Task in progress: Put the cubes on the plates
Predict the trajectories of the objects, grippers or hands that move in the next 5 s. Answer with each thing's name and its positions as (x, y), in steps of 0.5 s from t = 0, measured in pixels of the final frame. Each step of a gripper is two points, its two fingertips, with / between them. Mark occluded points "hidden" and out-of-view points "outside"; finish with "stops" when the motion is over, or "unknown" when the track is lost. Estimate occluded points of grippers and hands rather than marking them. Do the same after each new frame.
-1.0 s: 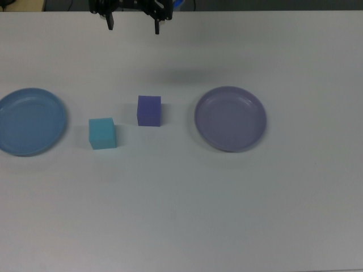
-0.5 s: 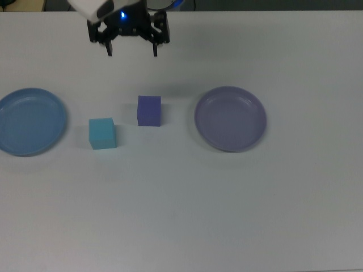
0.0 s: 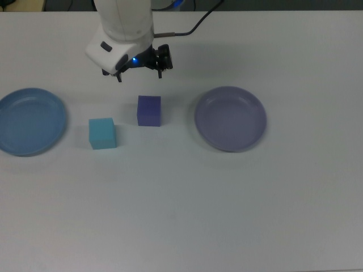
purple cube: (149, 111) (149, 111) (147, 112) (170, 111) (221, 110) (225, 118) stops
gripper: (121, 79)/(158, 75) (135, 104)/(167, 105) (138, 106)/(158, 108) (161, 104)/(183, 104) (211, 101)/(231, 100) (209, 105)/(241, 103) (170, 96)/(206, 99) (105, 78)/(144, 81) (88, 99)/(124, 102) (76, 119)/(110, 124) (78, 125)/(111, 129)

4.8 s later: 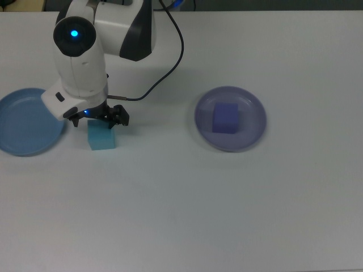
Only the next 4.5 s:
light blue cube: (102, 134) (101, 136) (99, 137) (80, 133) (41, 121) (20, 113) stops
gripper: (78, 125)/(112, 129) (74, 124)/(109, 128) (81, 129)/(115, 133) (82, 135)/(103, 138) (18, 112)/(40, 117) (4, 107)/(34, 112) (50, 92)/(89, 95) (115, 62)/(156, 65) (133, 59)/(174, 64) (131, 59)/(172, 64)

